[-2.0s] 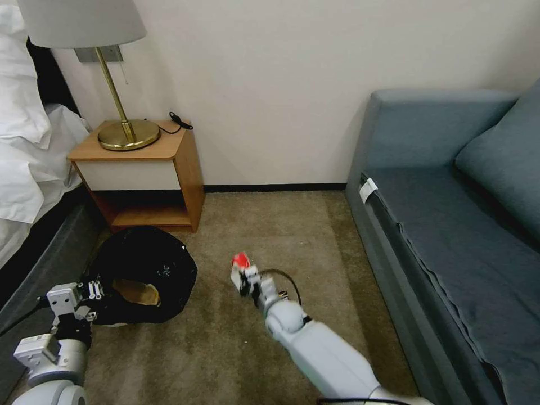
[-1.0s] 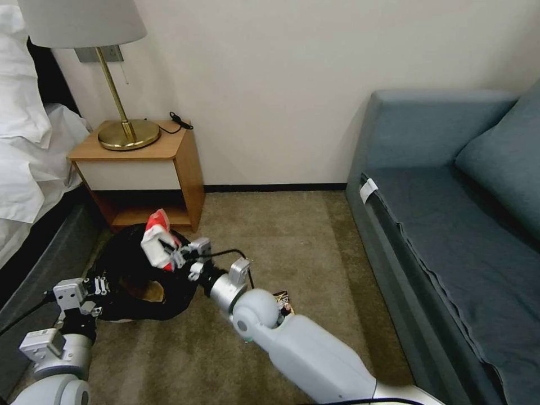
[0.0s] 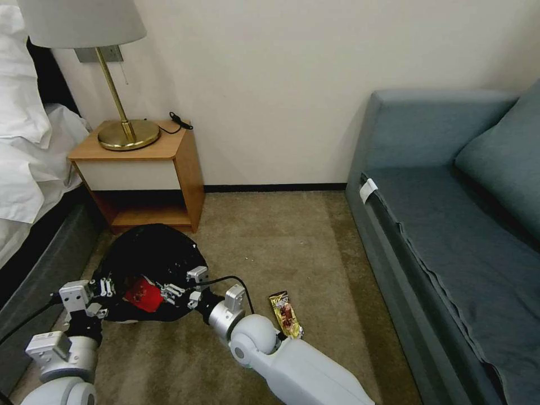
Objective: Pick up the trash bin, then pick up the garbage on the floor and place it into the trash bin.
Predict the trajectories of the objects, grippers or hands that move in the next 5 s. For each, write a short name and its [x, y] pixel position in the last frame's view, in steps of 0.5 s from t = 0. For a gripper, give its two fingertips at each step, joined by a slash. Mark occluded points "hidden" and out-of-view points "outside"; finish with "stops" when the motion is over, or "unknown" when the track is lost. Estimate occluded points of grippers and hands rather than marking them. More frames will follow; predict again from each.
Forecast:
white trash bin with black liner: [149, 273] [143, 275] [128, 280] [127, 271] [129, 269] [126, 275] [120, 280] [123, 279] stops
red and white wrapper: [143, 294] [144, 294] [129, 296] [127, 285] [130, 284] [127, 289] [121, 294] [124, 294] stops
robot's left gripper: [106, 265]/[108, 265] [98, 266]/[100, 266] [83, 268]/[86, 267] [77, 260]/[79, 260] [83, 255]/[85, 254] [74, 260]/[76, 260] [73, 265]/[75, 264] [77, 264]/[79, 264] stops
robot's right gripper: [172, 268]/[154, 277] [253, 253]/[225, 264] [269, 294]/[241, 307] [279, 322]/[251, 336] [290, 312]/[263, 326] [298, 305]/[271, 319] [298, 305]/[272, 319] [298, 311]/[274, 327] [297, 315]/[274, 331] [298, 320]/[276, 335] [297, 321]/[277, 334]

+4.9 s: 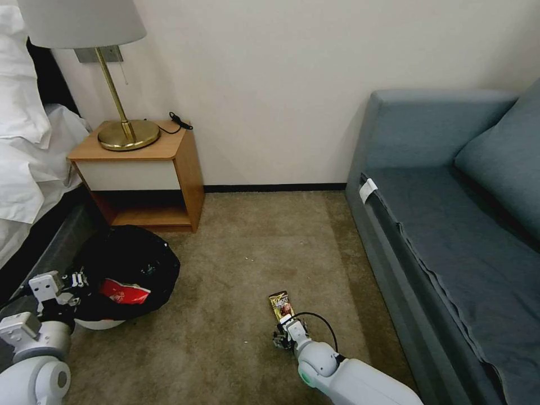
white trash bin with black liner: [124, 278] [126, 276] [123, 276] [125, 277] [127, 277] [132, 276] [142, 275] [150, 274] [152, 274] [149, 273] [128, 284]
red and white wrapper: [125, 292] [127, 291] [123, 291] [125, 292] [127, 292] [133, 291] [141, 290] [144, 291] [150, 291] [151, 286] hidden
gold snack wrapper: [285, 317] [286, 317] [286, 317] [279, 294] [232, 243] [171, 230] [133, 250] [137, 267] [143, 268] [144, 268] [125, 276]
robot's left gripper: [79, 262]/[81, 262] [80, 261]/[82, 261] [78, 262]/[80, 261] [78, 263]/[80, 262] [78, 264]/[80, 263] [90, 262]/[92, 262] [102, 261]/[104, 261] [110, 261]/[112, 261] [110, 263]/[112, 262] [108, 261]/[109, 261] [110, 274]/[110, 274]
robot's right gripper: [297, 321]/[277, 334] [294, 323]/[281, 331] [288, 327]/[288, 327] [284, 306]/[284, 306] [257, 244]/[257, 244] [168, 243]/[168, 243] [138, 272]/[138, 272] [148, 282]/[148, 283] [161, 273]/[143, 287] [184, 230]/[154, 249] [188, 232]/[160, 250]

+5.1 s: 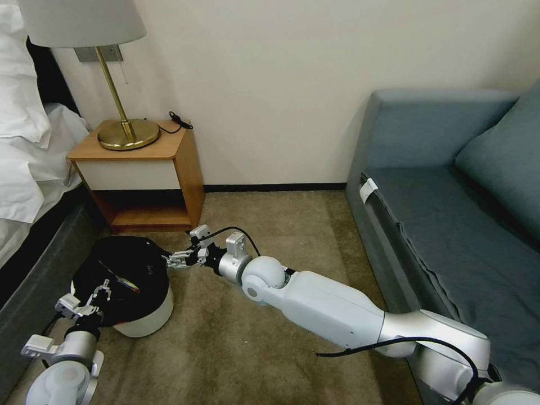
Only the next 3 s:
robot's left gripper: [111, 276]/[111, 276] [84, 285]/[92, 279] outside/[30, 274] [12, 242]/[68, 236] [92, 231]/[135, 233] [120, 231]/[159, 235] [119, 232]/[158, 235]
robot's right gripper: [187, 233]/[159, 252] [188, 235]/[160, 254] [192, 231]/[164, 248] [250, 206]/[221, 210] [290, 209]/[261, 207] [289, 219]/[262, 215] [289, 219]/[262, 214]

